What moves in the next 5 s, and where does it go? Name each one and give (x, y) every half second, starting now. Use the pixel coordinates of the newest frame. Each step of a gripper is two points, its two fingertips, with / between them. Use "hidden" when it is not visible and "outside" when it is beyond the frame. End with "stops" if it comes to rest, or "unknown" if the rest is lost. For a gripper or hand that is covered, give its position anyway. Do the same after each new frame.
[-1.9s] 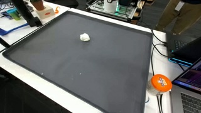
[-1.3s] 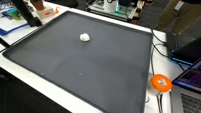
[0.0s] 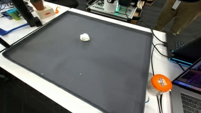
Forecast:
gripper: outside/(112, 3) outside/(108, 3) (89, 2)/(100, 9) (88, 2)/(100, 9) (85, 11)/(98, 17) (82, 23)/(95, 25) (80, 29)/(93, 31) (79, 30)/(93, 32) (78, 35)/(91, 35) (80, 39)/(89, 39) (84, 39)/(87, 39)

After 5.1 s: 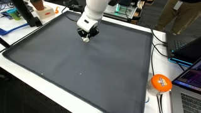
gripper: (84, 39)/(87, 39) (88, 40)/(90, 40) (85, 41)/(92, 40) (81, 40)/(93, 39) (83, 29)/(97, 31) (82, 22)/(97, 25) (80, 19)/(94, 23) (78, 21)/(92, 26) (75, 28)/(87, 33) (72, 26)/(85, 32) (72, 30)/(84, 36)

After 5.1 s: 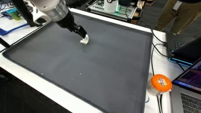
gripper: (72, 31)/(84, 37) (73, 35)/(84, 41) (74, 35)/(84, 41) (74, 37)/(84, 43) (75, 38)/(85, 43) (75, 38)/(86, 44) (75, 38)/(86, 44) (73, 33)/(84, 39) (73, 33)/(83, 40) (76, 25)/(87, 31) (79, 27)/(88, 32)

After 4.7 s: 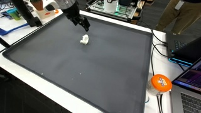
gripper: (76, 25)/(87, 30) (80, 28)/(90, 34) (83, 29)/(92, 35) (83, 23)/(92, 29) (83, 25)/(92, 31) (83, 26)/(93, 30) (83, 25)/(92, 29) (79, 25)/(87, 28) (80, 27)/(88, 30) (80, 29)/(89, 33) (81, 29)/(91, 33)

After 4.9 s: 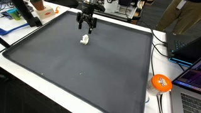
gripper: (80, 30)/(90, 34) (82, 21)/(92, 25) outside/(92, 2) outside (74, 2)/(82, 4) (78, 14)/(83, 18) (81, 26)/(87, 31) (79, 31)/(84, 37) (79, 34)/(84, 39) (83, 37)/(85, 39) (89, 36)/(89, 36)

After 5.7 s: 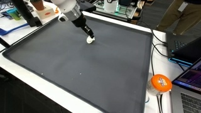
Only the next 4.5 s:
white putty lump: (90, 40) (91, 41) (90, 41) (89, 40) (89, 39) (88, 38) (87, 37) (89, 38) (89, 38) (85, 37)
gripper: (89, 34)/(92, 37) (88, 36)/(94, 40) (90, 39)/(92, 40) (88, 38)/(88, 38) (85, 35)/(89, 38) (82, 31)/(90, 36) (76, 26)/(85, 34) (82, 29)/(91, 36) (78, 27)/(86, 35) (77, 28)/(86, 35)

